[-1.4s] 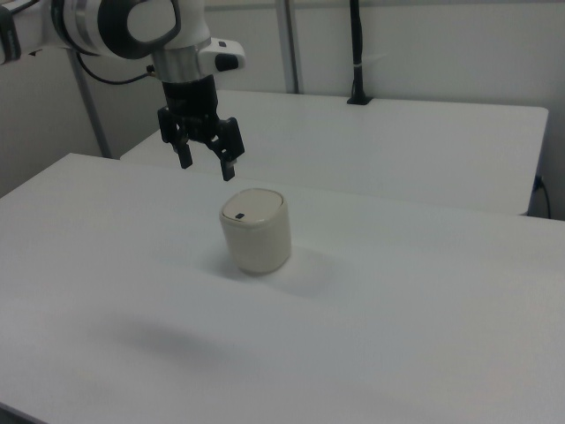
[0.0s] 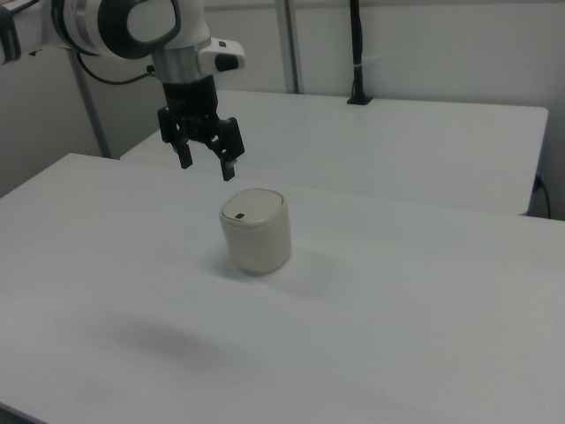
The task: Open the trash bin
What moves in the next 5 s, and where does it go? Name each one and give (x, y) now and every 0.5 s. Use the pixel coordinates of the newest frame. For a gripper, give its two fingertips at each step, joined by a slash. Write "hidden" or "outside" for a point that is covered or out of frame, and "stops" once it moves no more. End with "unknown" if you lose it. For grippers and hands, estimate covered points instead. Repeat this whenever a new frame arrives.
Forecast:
gripper: (230, 178)/(191, 167) (230, 178)/(191, 167) (230, 176)/(192, 165) (231, 176)/(193, 165) (230, 181)/(196, 171) (233, 171)/(232, 171) (231, 180)/(231, 180) (230, 202)/(229, 202) (233, 209)/(232, 208) (235, 212)/(235, 212) (239, 207)/(239, 206)

